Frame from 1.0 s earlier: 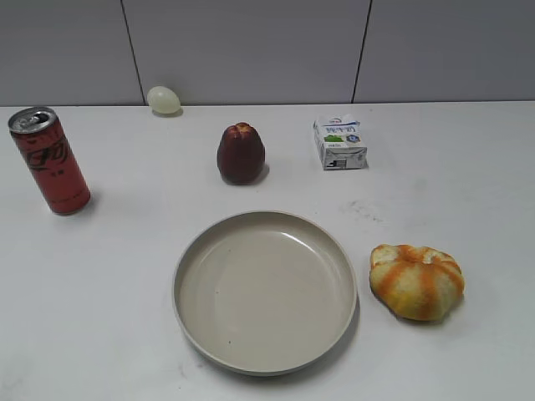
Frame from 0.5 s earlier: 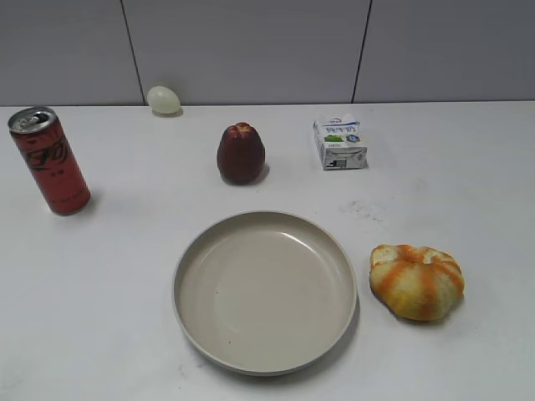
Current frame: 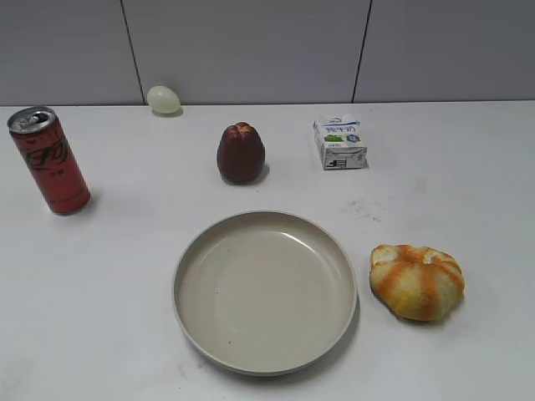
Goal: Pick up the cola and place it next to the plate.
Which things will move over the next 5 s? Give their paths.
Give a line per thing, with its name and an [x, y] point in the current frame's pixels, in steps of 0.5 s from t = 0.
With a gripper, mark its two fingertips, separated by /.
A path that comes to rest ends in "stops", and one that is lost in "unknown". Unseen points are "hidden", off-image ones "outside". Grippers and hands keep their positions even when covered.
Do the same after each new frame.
red cola can: [49, 160] [49, 160] [49, 160] [49, 160] [48, 161] [42, 159] [44, 161] [97, 216] [118, 256] [119, 260] [120, 260]
black robot gripper: outside outside outside [42, 103]/[6, 98] [63, 125]/[17, 129] [61, 139]/[14, 137] [63, 140]/[17, 140] [117, 197]/[69, 199] [140, 240]/[94, 246] [148, 243]/[94, 248] [65, 120]/[15, 122]

